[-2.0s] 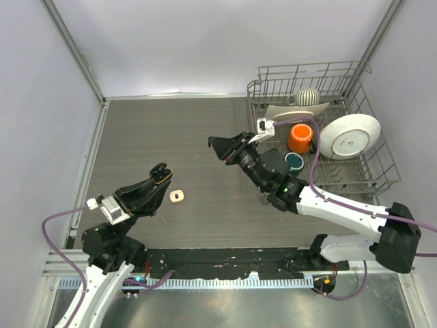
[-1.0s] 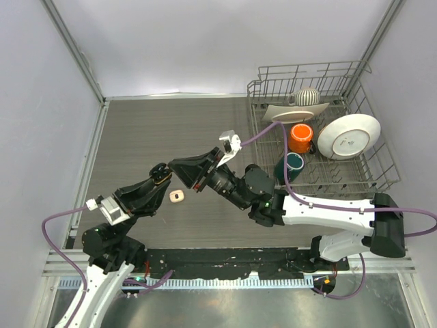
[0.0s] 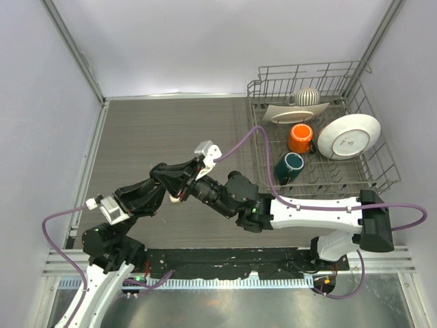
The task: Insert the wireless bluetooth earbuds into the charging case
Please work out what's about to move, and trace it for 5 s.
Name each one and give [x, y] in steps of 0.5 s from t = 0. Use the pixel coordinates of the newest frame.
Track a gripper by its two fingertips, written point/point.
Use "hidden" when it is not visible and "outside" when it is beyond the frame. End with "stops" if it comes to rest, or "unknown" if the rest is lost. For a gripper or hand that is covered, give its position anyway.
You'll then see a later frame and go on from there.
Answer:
robot's right gripper: [154, 172]/[158, 168] [152, 174]/[156, 170] [152, 173]/[156, 169] [153, 173]/[157, 168] [154, 173]/[158, 169] [152, 174]/[158, 168] [149, 178]/[163, 164] [150, 176]/[165, 160] [158, 165]/[176, 149] [191, 130]/[217, 123] [211, 132]/[233, 129]

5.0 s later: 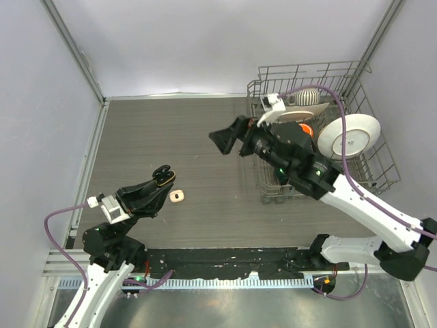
black charging case: [164, 176] [165, 177] [166, 177] [165, 177] [166, 177] [171, 180] [174, 170] [186, 169] [193, 174] [197, 183] [200, 188]
robot's left gripper: [167, 175]/[171, 181] [168, 177]/[173, 183] [168, 176]/[173, 182] [167, 176]/[172, 182] [169, 177]/[173, 183] [170, 177]/[175, 183] [172, 172]/[177, 177] [189, 170]/[193, 171] [193, 176]/[197, 175] [198, 184]/[202, 183] [199, 189]/[207, 186]
robot's right gripper: [211, 133]/[233, 130] [205, 122]/[231, 118] [202, 138]/[226, 132] [186, 133]/[209, 128] [165, 150]/[186, 142] [158, 169]/[177, 157] [185, 155]/[209, 147] [217, 147]/[241, 146] [218, 152]/[242, 152] stops

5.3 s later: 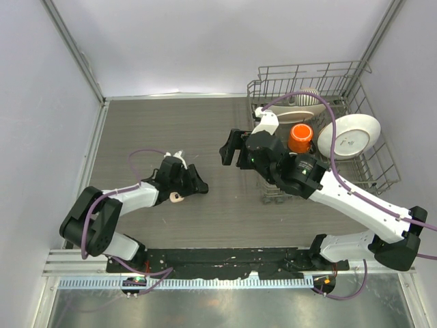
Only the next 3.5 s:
robot's left gripper: [198, 190]/[207, 187] [194, 186]/[205, 183] [180, 173]/[197, 169] [156, 168]/[178, 162] [141, 153]/[165, 144] [128, 160]/[152, 152] [121, 162]/[145, 151] [117, 169]/[141, 155]
robot's right gripper: [221, 150]/[245, 151] [221, 151]/[244, 152] [225, 151]/[249, 151] [241, 143]/[267, 142] [239, 144]/[265, 138] [265, 120]/[294, 121] [273, 116]/[299, 118] [272, 124]/[297, 125]

